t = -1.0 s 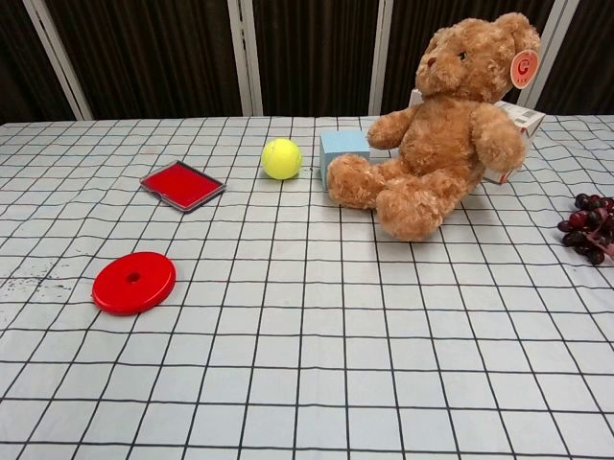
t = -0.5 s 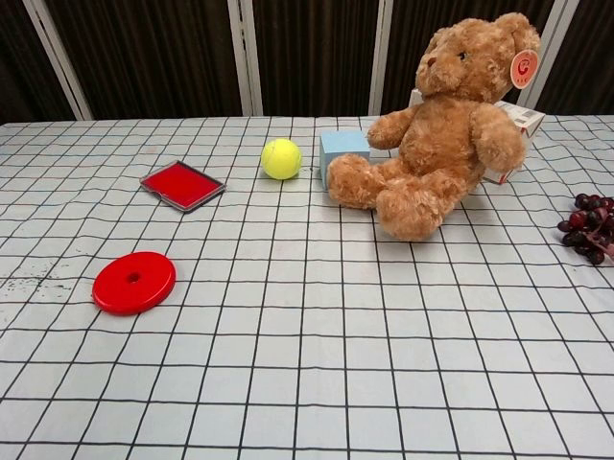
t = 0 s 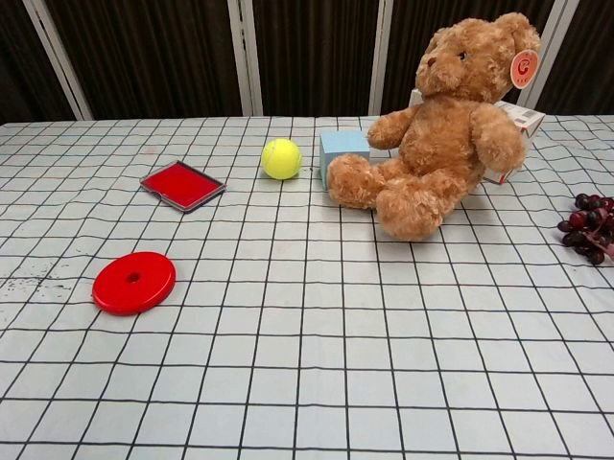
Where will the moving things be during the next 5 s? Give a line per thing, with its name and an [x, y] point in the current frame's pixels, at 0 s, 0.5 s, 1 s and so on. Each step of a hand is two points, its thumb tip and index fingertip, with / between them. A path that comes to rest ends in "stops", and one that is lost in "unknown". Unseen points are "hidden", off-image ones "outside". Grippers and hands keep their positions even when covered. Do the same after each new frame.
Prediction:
brown teddy bear: [444, 137] [444, 137] [444, 137] [444, 137] [444, 137] [444, 137] [444, 137] [445, 137] [448, 138] [450, 138] [457, 140]
black robot hand with orange fingertips: outside outside [602, 120]/[591, 122] [547, 132]/[527, 145] [523, 133]/[508, 151] [521, 132]/[505, 151] [511, 132]/[490, 152] [507, 130]/[489, 149] [516, 128]/[502, 146] [518, 134]/[505, 150] [524, 144]/[510, 161]

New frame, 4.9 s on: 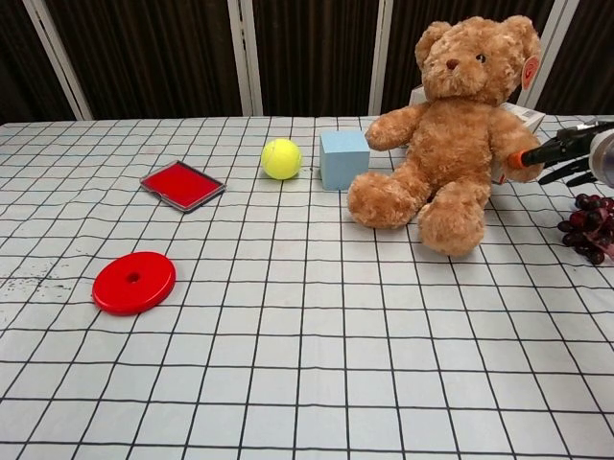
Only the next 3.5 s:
black robot hand with orange fingertips: [523, 144]/[508, 161] [530, 147]/[516, 163] [529, 138]/[515, 153] [531, 152]/[516, 170] [531, 153]/[518, 170] [530, 155]/[512, 174] [608, 161]/[584, 173] outside

